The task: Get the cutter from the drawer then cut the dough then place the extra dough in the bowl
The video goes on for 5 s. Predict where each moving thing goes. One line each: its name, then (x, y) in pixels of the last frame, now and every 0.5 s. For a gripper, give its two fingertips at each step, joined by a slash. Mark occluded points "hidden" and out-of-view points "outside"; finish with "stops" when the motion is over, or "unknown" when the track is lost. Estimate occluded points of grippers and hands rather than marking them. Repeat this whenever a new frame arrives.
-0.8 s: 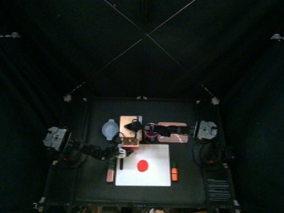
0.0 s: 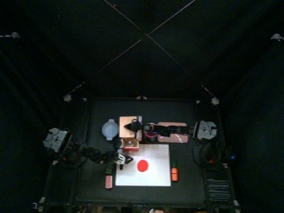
small metal cutter: (131, 144) (131, 144) (131, 144) (131, 144) hidden hidden hidden hidden hidden hidden (141, 142)
left gripper: (134, 159)/(133, 160) (129, 158)/(128, 159) (124, 152)/(124, 156) (121, 141)/(121, 149) (122, 141)/(122, 143) stops
right gripper: (124, 126)/(124, 127) (124, 126)/(124, 127) (124, 129)/(124, 130) (127, 140)/(127, 142) (128, 141)/(128, 144) (129, 141)/(129, 145) (130, 141)/(130, 145) (130, 142)/(130, 144) (130, 142)/(130, 143) (133, 141)/(133, 143) (141, 141)/(141, 142)

